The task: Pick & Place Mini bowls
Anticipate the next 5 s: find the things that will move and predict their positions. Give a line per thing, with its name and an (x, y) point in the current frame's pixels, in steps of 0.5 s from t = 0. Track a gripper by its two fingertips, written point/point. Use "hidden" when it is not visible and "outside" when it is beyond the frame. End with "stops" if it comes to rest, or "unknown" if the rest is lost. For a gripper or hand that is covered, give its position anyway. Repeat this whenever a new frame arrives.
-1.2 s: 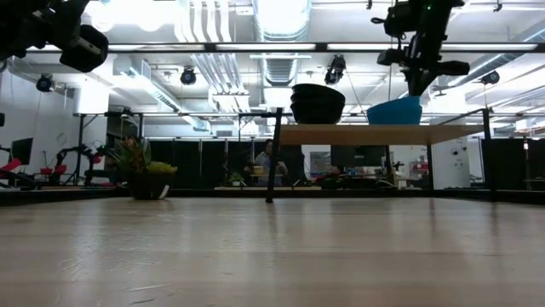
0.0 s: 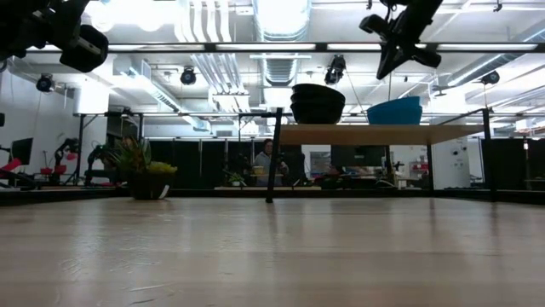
robot's right gripper: (377, 79)/(377, 79) (361, 64)/(361, 64) (329, 15)/(329, 15) outside outside (423, 19)/(423, 19) (446, 17)/(446, 17) (468, 26)/(468, 26) (469, 50)/(469, 50) (468, 56)/(468, 56) (468, 56)/(468, 56)

